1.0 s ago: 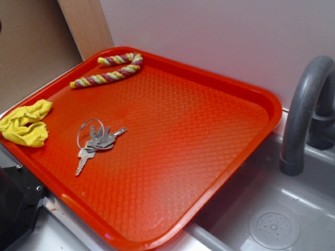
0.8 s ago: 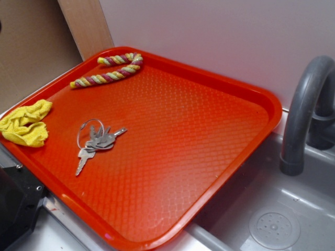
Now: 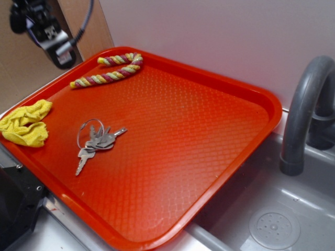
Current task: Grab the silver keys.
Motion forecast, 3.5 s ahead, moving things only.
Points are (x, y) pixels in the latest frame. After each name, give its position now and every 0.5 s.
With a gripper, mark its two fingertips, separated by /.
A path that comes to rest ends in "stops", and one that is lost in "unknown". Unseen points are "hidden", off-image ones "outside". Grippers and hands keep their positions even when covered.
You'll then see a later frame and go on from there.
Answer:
silver keys on a wire ring: (97, 142) (97, 142) (97, 142) (97, 144) (97, 139) (97, 126) (98, 113) (99, 102)
robot's right gripper: (51, 45)/(68, 60) (75, 83)/(76, 102) (85, 111)/(88, 134) (97, 118)/(99, 142) (101, 125)/(100, 140) (100, 129)/(100, 137) (91, 121)/(93, 127) (68, 57)/(77, 59)

